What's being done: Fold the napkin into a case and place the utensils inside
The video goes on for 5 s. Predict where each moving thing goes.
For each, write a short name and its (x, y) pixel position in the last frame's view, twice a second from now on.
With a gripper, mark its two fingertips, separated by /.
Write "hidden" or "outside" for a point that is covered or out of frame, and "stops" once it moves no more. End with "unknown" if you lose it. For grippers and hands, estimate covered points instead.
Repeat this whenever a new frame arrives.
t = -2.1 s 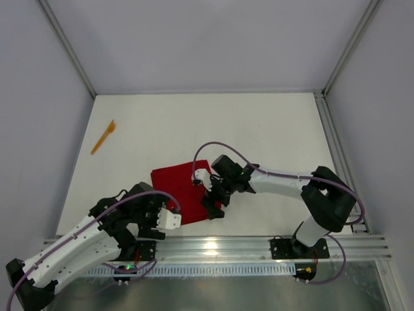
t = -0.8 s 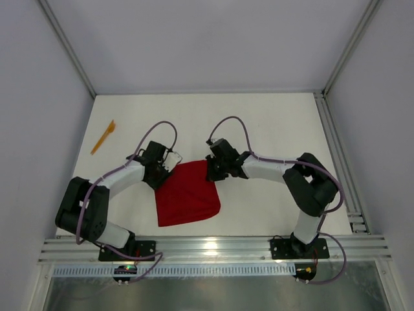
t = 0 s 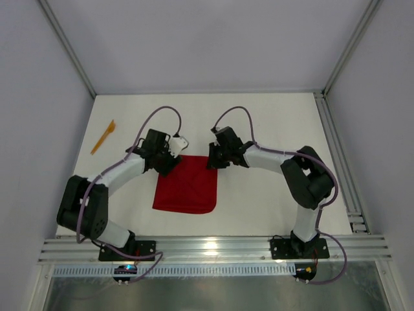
red napkin: (186, 183) (186, 183) (186, 183) (186, 184) (187, 185) (186, 183) (185, 181) (184, 182) (182, 187) (182, 192) (182, 194)
robot's left gripper: (162, 162)/(170, 171) (156, 182)/(163, 196) (152, 197)/(157, 213) (154, 199)/(158, 214) (162, 198)/(165, 215) (163, 200)/(164, 221) (169, 195)/(169, 211) (167, 205)/(167, 205) (166, 213)/(166, 213) (168, 214)/(168, 214) (165, 217)/(165, 217)
robot's right gripper: (207, 168)/(209, 168) (203, 207)/(205, 186) (215, 219)/(212, 203) (209, 211)/(209, 204) (207, 210)/(207, 210) (207, 207)/(207, 207) (204, 205)/(204, 205) (204, 202)/(204, 202) (204, 215)/(206, 201) (200, 222)/(201, 203) (199, 217)/(201, 202)

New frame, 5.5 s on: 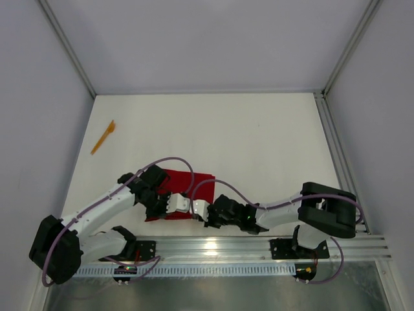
red napkin: (182, 196) (182, 194) (183, 192) (184, 192) (185, 195) (188, 196) (190, 194) (191, 195) (188, 199) stops
robot's left gripper: (164, 218)/(164, 218) (167, 209)/(165, 221) (165, 206)/(163, 227) (161, 207)/(162, 221) (157, 215)/(157, 218) (162, 211)/(161, 230) (161, 207)/(162, 229) (163, 213)/(163, 213) (160, 221)/(160, 221) stops
robot's right gripper: (200, 217)/(200, 217) (196, 212)/(196, 212) (199, 214)/(199, 214) (199, 213)/(199, 213) (204, 215)/(204, 215) (207, 220)/(207, 220) (206, 214)/(206, 214) (209, 217)/(209, 217) (212, 223)/(212, 222) (211, 222)/(215, 215) (211, 208)/(217, 197)

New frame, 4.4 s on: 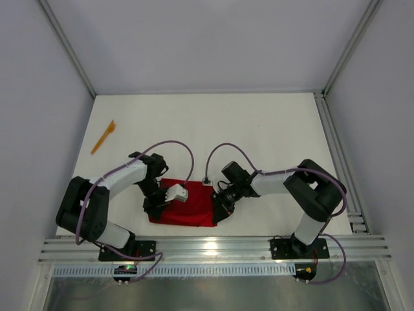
red napkin: (185, 203) (186, 200) (186, 199) (186, 199) (187, 199) (188, 198) (189, 196) (189, 193) stops
robot's left gripper: (158, 220)/(158, 220) (160, 218)/(160, 218) (161, 215)/(161, 215) (161, 215)/(161, 215) (160, 210)/(160, 214) (161, 206)/(161, 206) (162, 203)/(162, 203) (163, 202)/(163, 202) (163, 199)/(163, 199) stops
robot's right gripper: (213, 223)/(214, 221) (212, 213)/(217, 203) (198, 214)/(203, 201) (197, 209)/(197, 208) (199, 209)/(199, 209) (199, 208)/(199, 208) (198, 207)/(202, 200) (197, 201)/(200, 197) (205, 199)/(206, 198) (211, 199)/(213, 197) (200, 203)/(201, 201)

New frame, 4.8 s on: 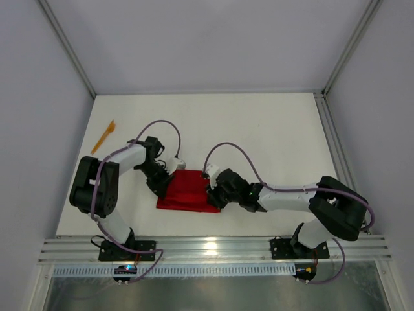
robot's left gripper: (164, 198)/(164, 198) (161, 192)/(165, 197) (163, 188)/(166, 191) (164, 196)/(166, 199) (165, 196)/(166, 199) (165, 196)/(167, 199) stops
robot's right gripper: (208, 201)/(209, 199) (200, 205)/(200, 204) (200, 205)/(200, 205) (203, 205)/(204, 203) (220, 197)/(223, 194) (220, 201)/(225, 196) (213, 200)/(216, 196) (216, 203)/(219, 200) (219, 200)/(219, 200) (215, 204)/(215, 204) (215, 208)/(215, 208)

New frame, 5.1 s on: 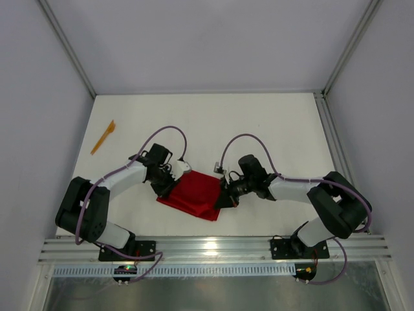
robot's left gripper: (166, 193)/(168, 196) (167, 193)/(168, 196) (167, 193)/(168, 196) (167, 193)/(168, 196) (167, 193)/(169, 196) (167, 193)/(169, 196) (167, 192)/(169, 195) (161, 172)/(169, 179) (161, 171)/(173, 175) (172, 169)/(178, 170) (175, 173)/(175, 173)
robot's right gripper: (214, 207)/(214, 207) (213, 209)/(213, 209) (218, 204)/(219, 200) (210, 206)/(211, 204) (216, 201)/(217, 201) (202, 201)/(203, 199) (202, 204)/(203, 203) (206, 200)/(206, 199) stops

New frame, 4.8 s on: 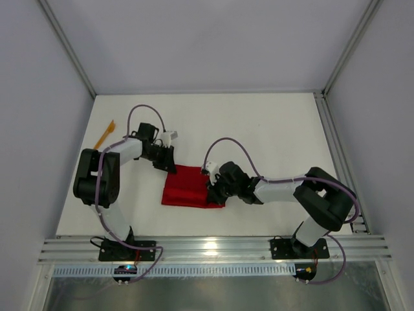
robot's left gripper: (176, 172)/(177, 172) (174, 176)/(174, 176) (169, 177)/(172, 182) (174, 175)/(176, 178) (173, 205)/(174, 207) (176, 203)/(177, 205) (175, 202)/(176, 204) (164, 174)/(171, 180) (165, 174)/(174, 177) (174, 179)/(174, 179) (174, 186)/(174, 186)
robot's right gripper: (207, 199)/(207, 199) (207, 199)/(208, 198) (206, 198)/(207, 197) (207, 196)/(208, 196) (207, 195)/(208, 195) (193, 200)/(194, 199) (195, 202)/(195, 201) (194, 201)/(195, 201) stops

